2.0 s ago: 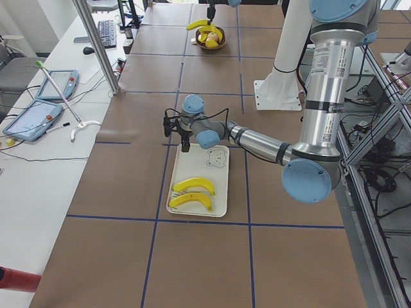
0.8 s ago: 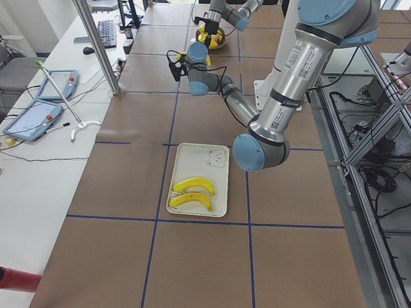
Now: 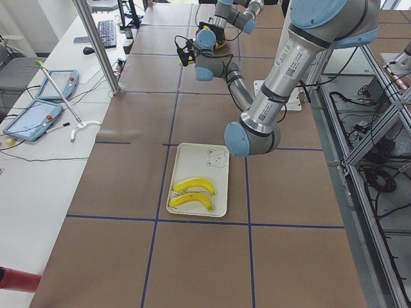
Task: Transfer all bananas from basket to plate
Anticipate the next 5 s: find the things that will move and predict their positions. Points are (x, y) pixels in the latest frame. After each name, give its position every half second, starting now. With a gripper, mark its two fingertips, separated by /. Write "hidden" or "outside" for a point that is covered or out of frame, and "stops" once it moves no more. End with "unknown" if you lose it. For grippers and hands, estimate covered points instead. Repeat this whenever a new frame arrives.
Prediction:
yellow banana: (195, 62) (195, 62) (195, 62) (195, 62) (192, 82) (191, 116) (191, 154) (194, 168) stops
robot's left gripper: (195, 67)/(189, 51) (196, 68)/(189, 54) (194, 64)/(191, 56) (193, 64)/(191, 58) (188, 81)/(186, 76) (181, 128)/(179, 122) (186, 161)/(184, 155) (187, 171)/(184, 162) (187, 165)/(184, 150) (185, 146)/(183, 130) (187, 128)/(184, 114)
robot's right gripper: (207, 63)/(207, 63) (208, 63)/(207, 63) (208, 63)/(208, 63) (210, 58)/(210, 59) (211, 53)/(210, 54) (210, 50)/(210, 51) (210, 51)/(209, 50) (210, 50)/(209, 50) (208, 48)/(208, 48) (209, 35)/(209, 33) (211, 28)/(210, 24)

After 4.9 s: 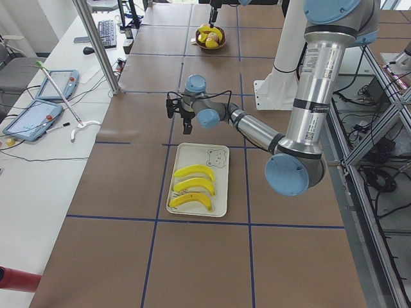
yellow banana: (211, 31) (211, 31) (211, 31) (211, 31) (211, 31) (211, 31) (210, 29) (204, 28) (198, 30) (199, 44) (201, 57)
robot's left gripper: (185, 132)/(183, 117) (190, 123)/(187, 109) (191, 122)/(188, 108) (191, 122)/(188, 108) (191, 122)/(188, 108) (191, 122)/(188, 108) (191, 121)/(188, 107) (190, 120)/(187, 105) (189, 105)/(185, 91) (191, 87)/(186, 72) (196, 76)/(192, 60)
robot's right gripper: (211, 28)/(210, 24) (214, 28)/(213, 25) (217, 28)/(216, 24) (214, 30)/(213, 26) (213, 32)/(212, 28) (213, 32)/(212, 31) (213, 26)/(213, 25) (208, 16)/(207, 16) (199, 33)/(198, 33) (199, 55)/(198, 55) (203, 65)/(201, 64)

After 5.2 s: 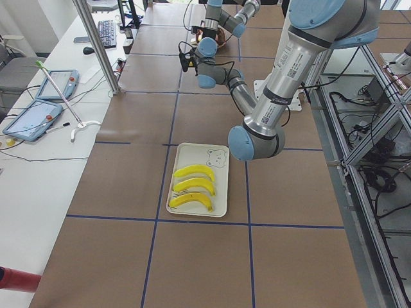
yellow banana: (201, 62) (200, 62) (201, 62) (200, 63) (199, 65) (198, 67) (195, 88) (191, 118) (193, 135) (197, 146) (200, 155)
robot's left gripper: (196, 75)/(192, 59) (195, 72)/(190, 57) (199, 72)/(194, 56) (199, 70)/(196, 59) (197, 68)/(196, 63) (195, 69)/(193, 64) (184, 82)/(183, 77) (181, 116)/(179, 111) (188, 149)/(186, 143) (193, 153)/(191, 148) (193, 156)/(189, 143)
robot's right gripper: (204, 66)/(203, 65) (207, 66)/(206, 65) (208, 66)/(206, 65) (208, 66)/(206, 65) (208, 64)/(206, 64) (210, 60)/(206, 60) (213, 52)/(209, 51) (205, 46)/(203, 44) (201, 44)/(200, 42) stops

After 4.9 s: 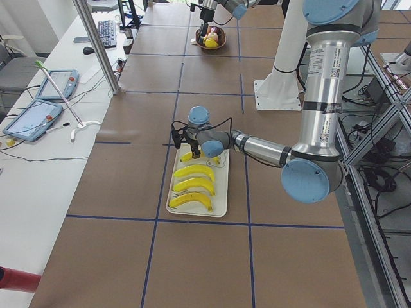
robot's left gripper: (193, 156)/(190, 144) (190, 152)/(186, 137) (173, 161)/(173, 145) (163, 181)/(167, 163) (168, 198)/(172, 177) (178, 208)/(180, 186) (179, 218)/(182, 195) (184, 225)/(187, 202) stops
robot's right gripper: (200, 44)/(199, 42) (197, 43)/(196, 41) (190, 36)/(189, 30) (185, 18)/(183, 12) (190, 3)/outside (193, 3)/outside (193, 4)/outside (194, 3)/outside (195, 0)/outside (199, 1)/outside (201, 2)/outside

